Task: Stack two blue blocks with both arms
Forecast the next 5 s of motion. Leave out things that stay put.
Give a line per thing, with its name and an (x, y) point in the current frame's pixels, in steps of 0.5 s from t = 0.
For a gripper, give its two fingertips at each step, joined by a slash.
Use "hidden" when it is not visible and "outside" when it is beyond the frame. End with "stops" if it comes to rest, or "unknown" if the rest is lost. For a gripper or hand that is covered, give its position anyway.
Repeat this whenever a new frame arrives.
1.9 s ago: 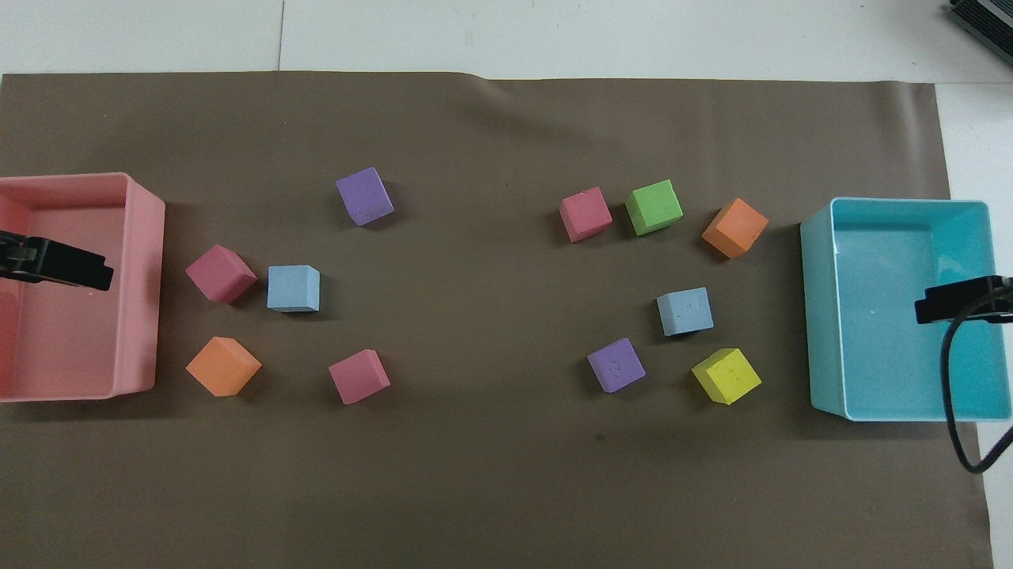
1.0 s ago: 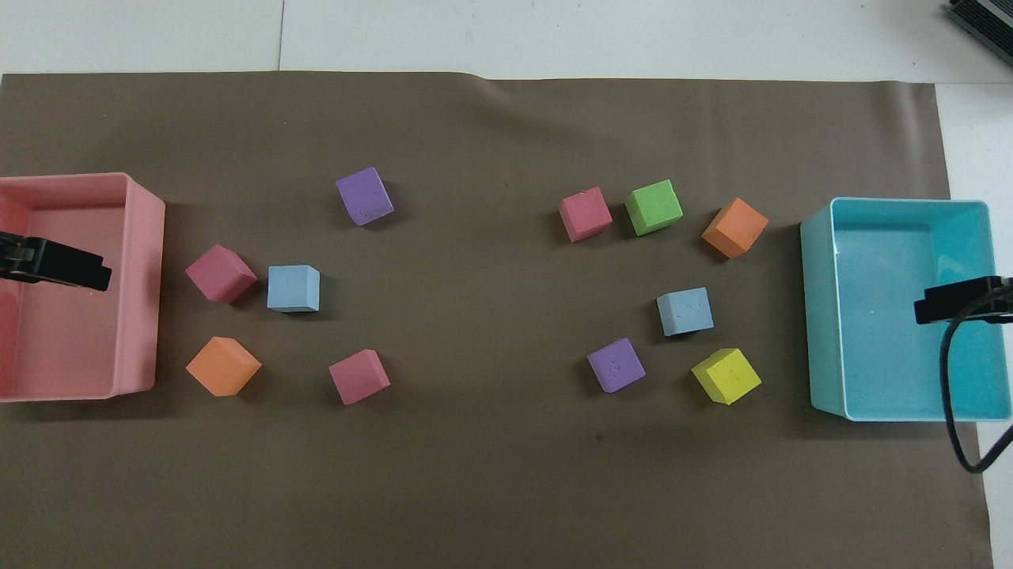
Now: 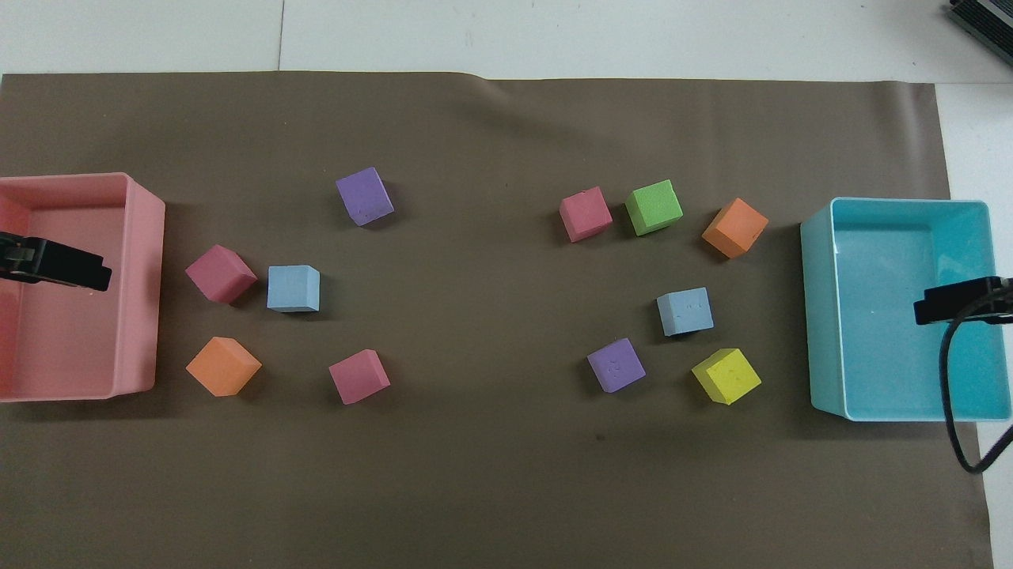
robot's right gripper: outside/(925, 312) outside/(924, 315) (960, 306)/(874, 309) (860, 297)/(786, 306) (773, 280)/(711, 290) (736, 287)/(679, 298) (719, 293)/(665, 304) (716, 305)/(663, 317) (715, 314)/(663, 326) (702, 316)/(664, 325) (694, 312)/(663, 319)

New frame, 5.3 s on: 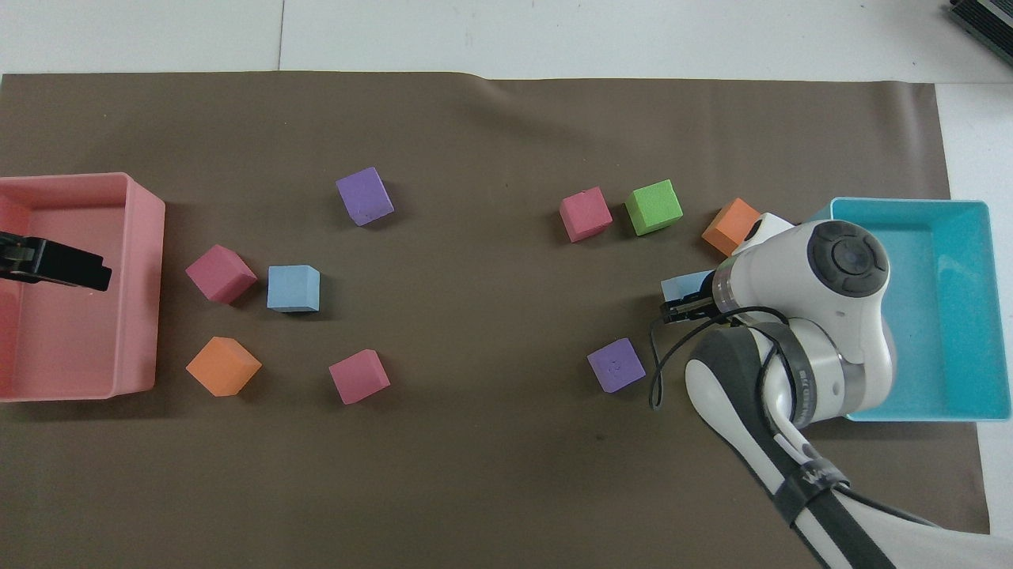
light blue block: (690, 296) (729, 294) (705, 281) (624, 280) hidden hidden hidden hidden hidden hidden (481, 315)
robot's right gripper: (704, 303)/(673, 310) (750, 304)/(715, 310) (706, 287)/(670, 290) (605, 293)/(570, 295) (519, 306)/(486, 307) (492, 307)/(460, 309) (497, 319)/(466, 321) (496, 323)/(465, 326) (505, 321)/(460, 326) (514, 302)/(454, 305) (567, 278)/(502, 275)

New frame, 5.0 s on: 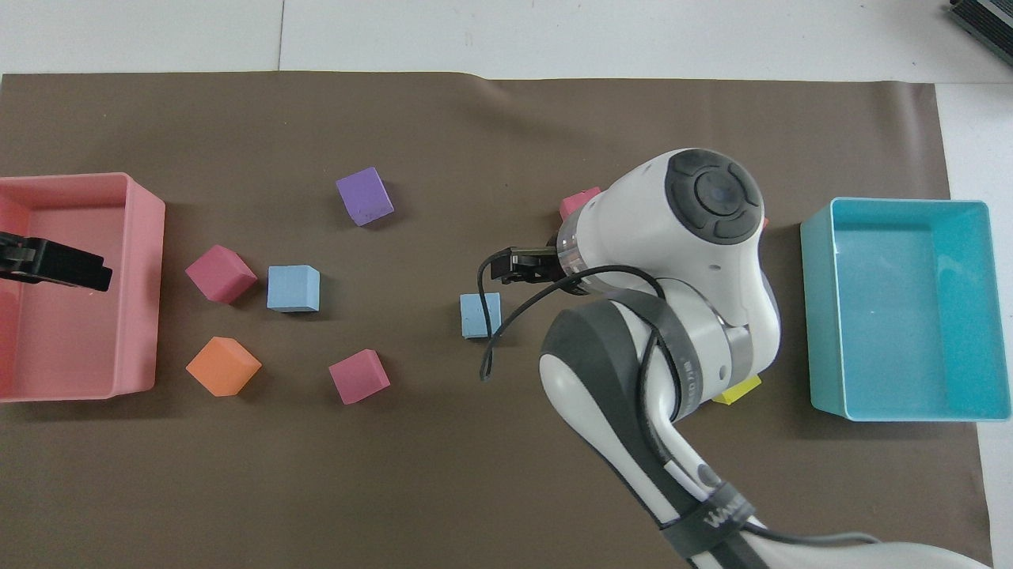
robot's left gripper: (94, 272)/outside (94, 272)/outside (94, 272)/outside (94, 272)/outside (103, 263)/(9, 250) (163, 253)/(83, 241) (227, 272)/(158, 262) (292, 283)/(230, 275) (312, 274)/(254, 269) (316, 281)/(259, 275) (316, 286)/(260, 281)
robot's right gripper: (572, 276)/(507, 274) (614, 250)/(562, 252) (599, 253)/(585, 252) (571, 275)/(570, 275) (528, 302)/(528, 302) stops

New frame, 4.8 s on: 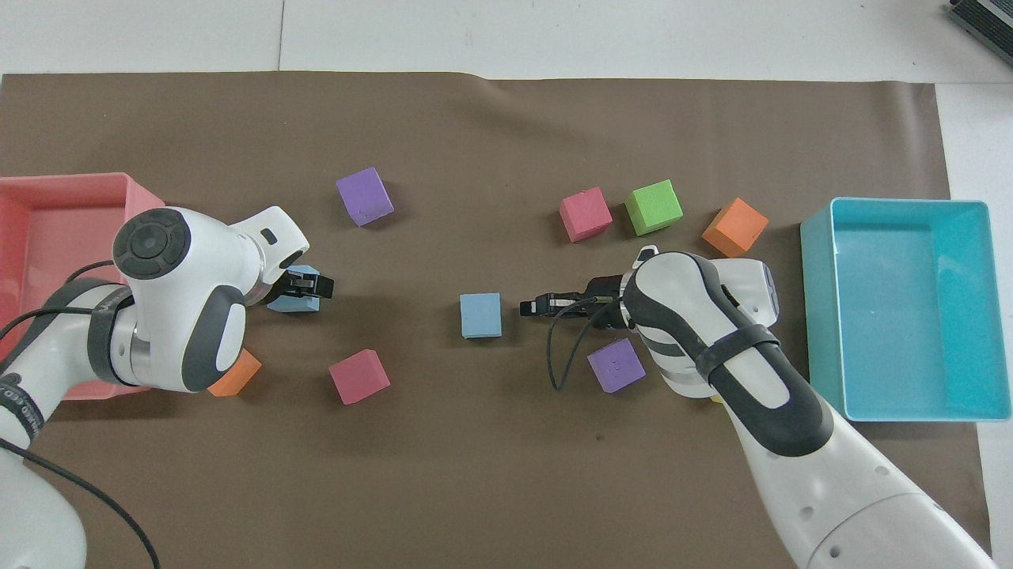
light blue block: (293, 288) (293, 288) (293, 288) (293, 286) (293, 282) (322, 284) (366, 291) hidden hidden hidden (478, 311)
robot's left gripper: (317, 285)/(260, 280) (316, 287)/(261, 282) (308, 286)/(272, 283) (307, 286)/(273, 283) (306, 276)/(269, 272) (356, 282)/(316, 280) (445, 289)/(405, 289) (494, 295)/(455, 297) (498, 301)/(463, 303) stops

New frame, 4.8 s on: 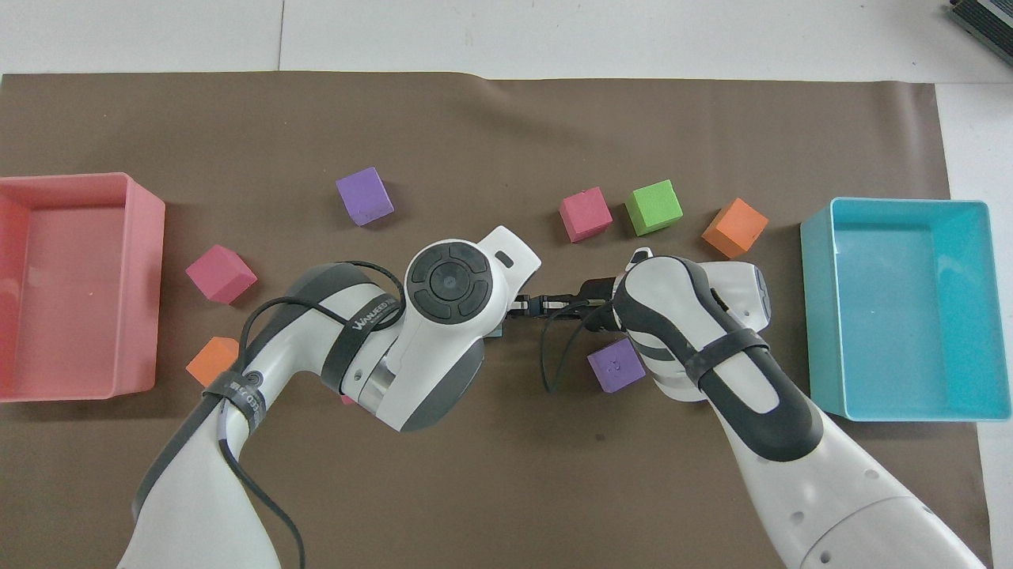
robot's left gripper: (495, 307)/(460, 308) (497, 307)/(458, 309) (507, 306)/(447, 308) (501, 305)/(435, 307) (414, 294)/(344, 291) (285, 278)/(210, 277) (167, 255)/(77, 251) (97, 250)/outside (90, 272)/outside (93, 281)/outside (93, 289)/outside
robot's right gripper: (518, 309)/(518, 309) (518, 309)/(518, 309) (518, 309)/(518, 309) (521, 306)/(521, 306) (541, 279)/(533, 278) (608, 266)/(571, 266) (674, 254)/(621, 256) (798, 256)/(736, 259) (929, 271)/(854, 270) outside/(940, 278) outside/(951, 290)

